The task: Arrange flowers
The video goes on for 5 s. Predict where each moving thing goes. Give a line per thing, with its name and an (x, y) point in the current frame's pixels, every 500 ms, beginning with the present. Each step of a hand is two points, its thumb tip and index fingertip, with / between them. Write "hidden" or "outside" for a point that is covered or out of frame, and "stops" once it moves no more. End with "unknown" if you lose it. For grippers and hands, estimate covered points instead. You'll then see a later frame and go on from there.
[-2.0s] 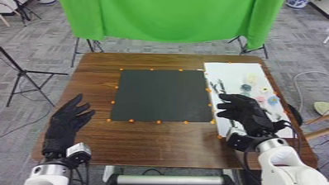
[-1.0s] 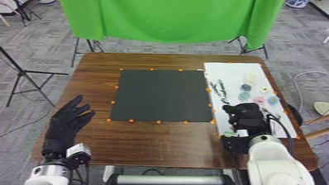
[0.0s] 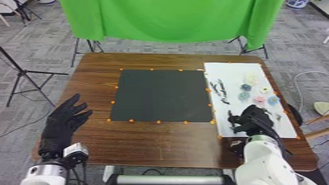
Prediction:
narrow green leafy sprig: (232, 122) (232, 122) (231, 122) (232, 122) (234, 121) (234, 122) (234, 107) hidden hidden hidden hidden
left hand: (92, 112)/(86, 105) (91, 110)/(85, 104) (91, 111)/(86, 104) (91, 111)/(86, 105) (90, 111)/(84, 105) (87, 112)/(81, 105) (85, 112)/(79, 105) (70, 112)/(64, 104) (74, 105)/(68, 98) (83, 98)/(77, 90) (87, 94)/(82, 86)
right hand: (234, 130)/(229, 119) (233, 134)/(229, 126) (231, 134)/(227, 127) (231, 133)/(228, 125) (231, 133)/(229, 123) (232, 134)/(231, 124) (232, 122)/(230, 110) (189, 104)/(185, 93) (165, 104)/(162, 94) (149, 109)/(146, 100) (140, 116)/(137, 106)

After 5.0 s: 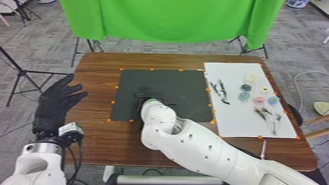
left hand: (87, 94)/(82, 86) (87, 93)/(81, 86) (85, 93)/(80, 86) (69, 105)/(63, 99) (67, 112)/(60, 106) (74, 115)/(69, 108) (82, 114)/(76, 107) (82, 115)/(77, 107) (83, 115)/(77, 108) (83, 115)/(77, 108) (81, 113)/(75, 106)
right hand: (140, 116)/(137, 106) (138, 116)/(134, 106) (135, 118)/(128, 107) (131, 91)/(118, 84) (193, 93)/(179, 83) (247, 119)/(239, 107) (261, 134)/(254, 124) (268, 133)/(262, 124) (268, 132)/(267, 125) (267, 130)/(269, 123) (265, 128)/(266, 120)

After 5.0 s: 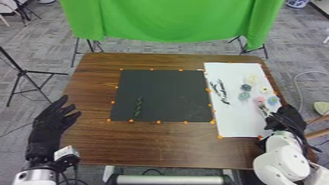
bushy branched green sprig: (269, 114) (251, 84) (190, 65) (178, 80) (166, 94) (156, 106) (154, 108) stops
left hand: (81, 113)/(75, 106) (75, 114)/(69, 107) (76, 110)/(70, 104) (80, 108)/(74, 102) (83, 106)/(77, 100) (85, 105)/(80, 99) (83, 108)/(78, 102) (86, 111)/(80, 103) stops
right hand: (265, 128)/(266, 120) (248, 101)/(249, 91) (192, 81)/(190, 72) (179, 94)/(177, 84) (167, 107)/(164, 97) (157, 116)/(153, 105) (155, 114)/(152, 98) (186, 92)/(179, 83) (221, 100)/(216, 95) (224, 103)/(221, 98) (218, 99)/(214, 95)

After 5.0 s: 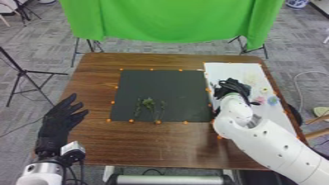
dark forked sprig: (220, 91) (220, 91) (220, 91) (221, 91) (221, 91) (217, 78) (204, 70) (192, 95) (187, 104) (184, 105) (180, 107)
right hand: (218, 99)/(214, 95) (217, 99)/(214, 95) (217, 99)/(215, 94) (217, 100)/(217, 94) (216, 101)/(216, 93) (214, 91)/(213, 82) (205, 85)/(203, 75) (191, 111)/(189, 101) (187, 119)/(186, 109) (185, 120)/(183, 110) (187, 115)/(181, 102)

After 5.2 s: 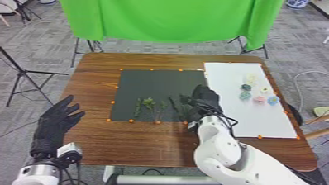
right hand: (188, 113)/(180, 98) (220, 99)/(212, 92) (236, 99)/(231, 95) (241, 103)/(237, 99) (241, 103)/(239, 97) (243, 105)/(241, 98) (240, 106)/(239, 99) (238, 108)/(237, 101) (237, 109)/(235, 102) (233, 105)/(231, 98) (229, 98)/(227, 90)

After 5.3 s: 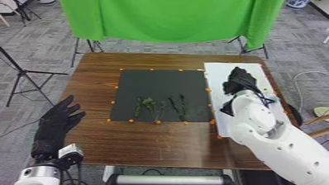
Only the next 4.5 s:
pale teal flower: hidden (172, 88) (157, 96) (140, 104) (137, 105) (135, 106) (135, 105) (132, 105) (129, 106) (125, 106)
left hand: (85, 113)/(80, 106) (77, 114)/(72, 107) (77, 114)/(71, 106) (82, 111)/(76, 104) (86, 105)/(81, 98) (89, 104)/(83, 96) (90, 104)/(84, 96) (87, 106)/(81, 99) (81, 110)/(76, 103) (77, 114)/(71, 106)
right hand: (226, 93)/(224, 85) (188, 90)/(184, 84) (159, 97)/(154, 91) (143, 106)/(138, 100) (140, 107)/(135, 101) (138, 108)/(133, 101) (137, 108)/(131, 100) (138, 103)/(130, 97) (139, 96)/(129, 93) (140, 91)/(127, 89)

